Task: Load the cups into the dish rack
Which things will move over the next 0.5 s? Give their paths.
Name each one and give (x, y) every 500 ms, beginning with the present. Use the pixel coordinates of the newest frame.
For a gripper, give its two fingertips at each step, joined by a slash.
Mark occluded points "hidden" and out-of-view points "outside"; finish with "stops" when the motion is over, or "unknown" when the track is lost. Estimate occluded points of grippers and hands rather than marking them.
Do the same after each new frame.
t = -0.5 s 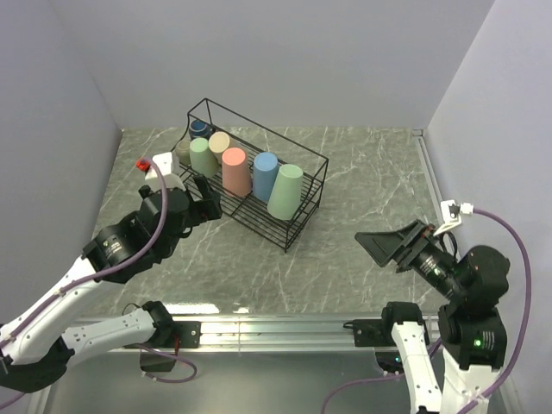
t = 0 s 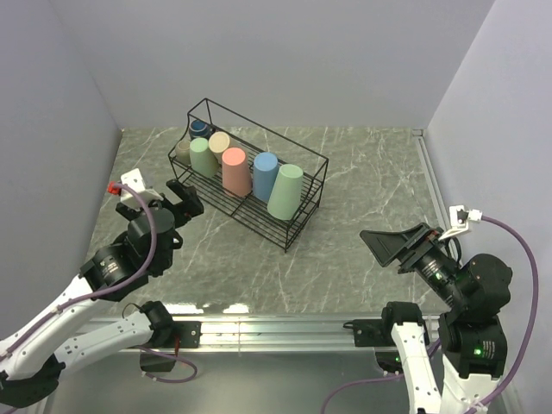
robot's left gripper: (159, 200)/(192, 186) (146, 204)/(179, 188)

